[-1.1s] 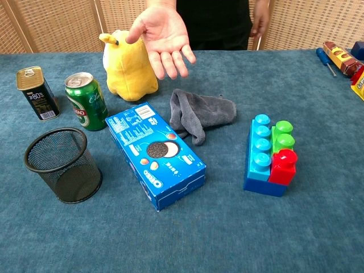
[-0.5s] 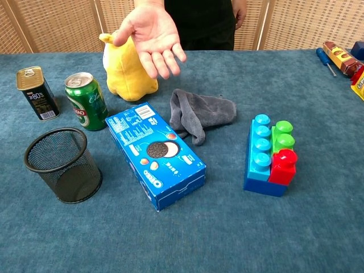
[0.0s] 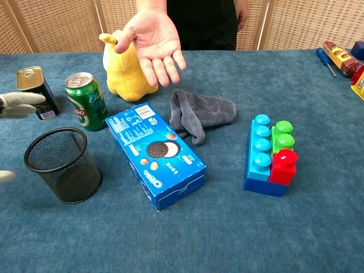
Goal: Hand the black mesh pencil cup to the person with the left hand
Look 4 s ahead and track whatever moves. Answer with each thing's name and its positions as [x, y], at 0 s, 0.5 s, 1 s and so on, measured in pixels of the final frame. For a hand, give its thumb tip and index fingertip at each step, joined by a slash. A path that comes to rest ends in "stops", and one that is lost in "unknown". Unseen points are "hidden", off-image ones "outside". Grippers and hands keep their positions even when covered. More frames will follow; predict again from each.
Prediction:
black mesh pencil cup: [64, 165] [64, 165] [63, 159] [56, 129] [57, 67] [83, 7] [117, 18] [119, 18] [132, 16]
robot hand: [14, 176]/[45, 98] [53, 187]/[78, 116] [64, 181]/[84, 115] [56, 147]/[70, 84] [43, 117]/[58, 46] outside [122, 16]/[123, 0] [116, 8]/[119, 0] outside
human hand on the left: [118, 51]/[154, 85] [114, 57]/[149, 93] [116, 57]/[151, 91] [113, 52]/[149, 84] [110, 48]/[146, 80] [105, 47]/[140, 77] [101, 44]/[133, 67] [103, 41]/[128, 59] [109, 36]/[132, 57]
human hand on the right: [236, 26]/[238, 31] [242, 25]/[239, 35] [242, 26]/[240, 34] [241, 24]/[240, 32] [242, 22]/[242, 29] [249, 28]/[245, 29] [247, 28]/[243, 32] stops

